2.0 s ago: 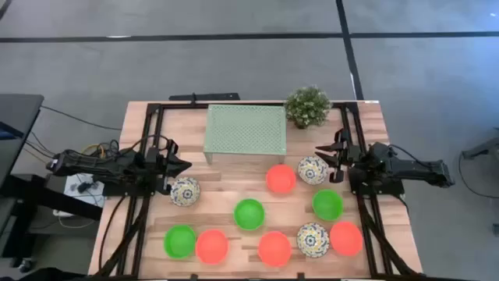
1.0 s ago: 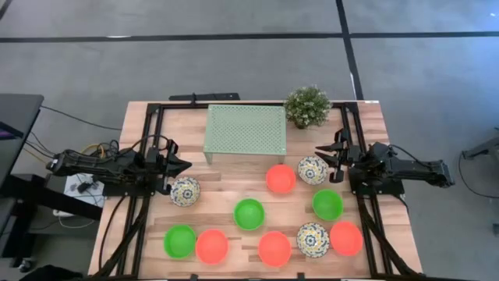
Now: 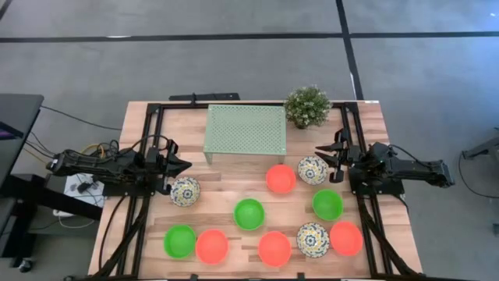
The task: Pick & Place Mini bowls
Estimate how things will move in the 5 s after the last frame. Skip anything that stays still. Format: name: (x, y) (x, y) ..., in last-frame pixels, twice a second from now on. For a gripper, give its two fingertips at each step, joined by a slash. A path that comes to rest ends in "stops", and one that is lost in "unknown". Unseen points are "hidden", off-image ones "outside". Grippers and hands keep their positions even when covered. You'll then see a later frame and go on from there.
robot's left gripper: (192, 165)/(192, 165) (192, 165)/(192, 165) (192, 165)/(192, 165) (192, 165)/(192, 165) (192, 165)/(192, 165) (192, 165)/(192, 165) (192, 165)/(192, 165) (192, 164)/(192, 164) (191, 163)/(191, 163) (204, 151)/(204, 157) (207, 187)/(207, 193)
robot's right gripper: (315, 152)/(315, 148) (315, 152)/(315, 148) (315, 152)/(315, 148) (315, 152)/(315, 148) (315, 152)/(315, 148) (315, 152)/(315, 148) (315, 152)/(315, 148) (314, 152)/(315, 148) (320, 149)/(320, 145) (317, 146)/(318, 140) (291, 158)/(291, 149)

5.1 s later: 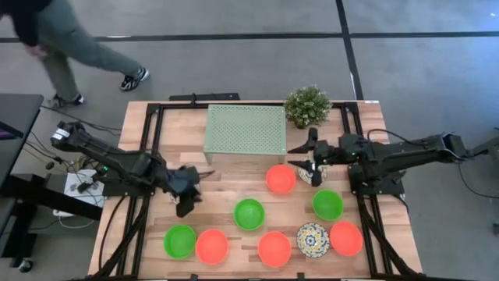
patterned ceramic bowl: (185, 191) (185, 191) hidden (205, 195) (220, 175) (224, 134) (214, 123) stops
robot's left gripper: (199, 195)/(200, 201) (191, 199)/(194, 204) (191, 200)/(192, 203) (208, 208)/(208, 208) (220, 191)/(220, 192) (220, 142)/(220, 143) (214, 138)/(214, 139) (215, 134)/(215, 138) (219, 132)/(219, 141) (217, 157)/(216, 167) (214, 183)/(212, 192)
robot's right gripper: (287, 162)/(287, 153) (277, 166)/(276, 157) (271, 156)/(271, 147) (271, 159)/(271, 151) (272, 167)/(271, 159) (272, 168)/(271, 160) (272, 168)/(271, 160) (272, 168)/(271, 160) (273, 172)/(272, 164) (266, 197)/(264, 190) (265, 220)/(262, 214)

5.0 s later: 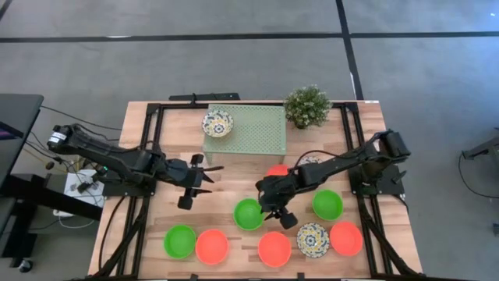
green plastic bowl: (249, 214) (253, 212) (253, 208) (253, 204) (250, 167) (251, 132) (250, 124) stops
robot's right gripper: (265, 220)/(262, 214) (267, 222)/(263, 218) (264, 218)/(263, 217) (260, 216)/(260, 216) (257, 181)/(257, 181) (254, 146)/(254, 146) (252, 138)/(252, 138) (253, 138)/(253, 137) (251, 139)/(251, 138) (252, 140)/(251, 137) (248, 137)/(246, 132)

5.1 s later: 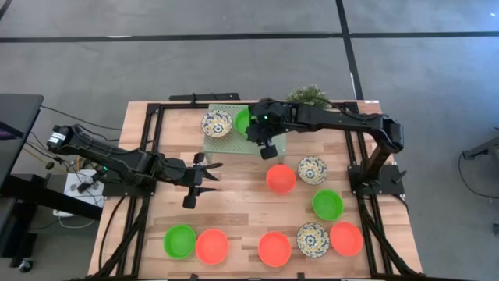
red plastic bowl: (281, 179) (281, 179) (281, 179) (281, 179) (281, 178) (282, 176) (276, 180) (274, 167) (279, 140) (281, 123) (279, 121)
robot's right gripper: (247, 140)/(246, 134) (263, 166)/(261, 160) (288, 177)/(287, 172) (285, 184)/(285, 178) (285, 192)/(285, 187) (285, 189)/(285, 184) (280, 196)/(280, 196) (276, 177)/(276, 177) (282, 153)/(282, 153) (284, 133)/(284, 133) (280, 134)/(280, 134)

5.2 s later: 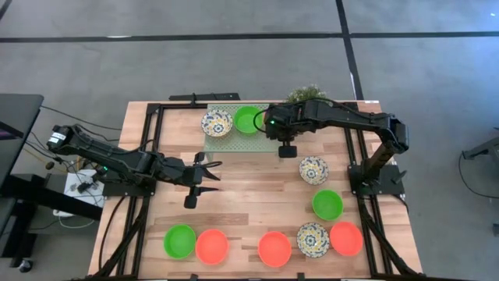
robot's right gripper: (278, 134)/(278, 134) (278, 131)/(278, 130) (277, 132)/(277, 132) (277, 134)/(277, 132) (276, 135)/(276, 132) (275, 137)/(275, 134) (285, 156)/(285, 153) (298, 173)/(298, 170) (307, 184)/(307, 181) stops

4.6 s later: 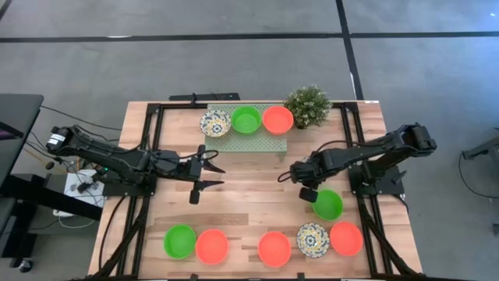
patterned ceramic bowl: (313, 170) (312, 171) (288, 178) (268, 184) (258, 185) (255, 183) (253, 179) (231, 164) (213, 149) (215, 134) (216, 119)
robot's left gripper: (225, 173)/(224, 182) (226, 173)/(224, 182) (226, 180)/(224, 189) (241, 179)/(239, 187) (250, 187)/(247, 195) (250, 189)/(248, 194) (249, 191)/(249, 191) (236, 199)/(236, 200) (208, 160)/(208, 160) (214, 137)/(214, 138) (218, 133)/(218, 134)
robot's right gripper: (306, 182)/(307, 179) (307, 182)/(307, 180) (299, 189)/(299, 189) (276, 196)/(276, 196) (267, 195)/(267, 195) (264, 194)/(264, 194) (260, 193)/(258, 189) (268, 200)/(265, 194) stops

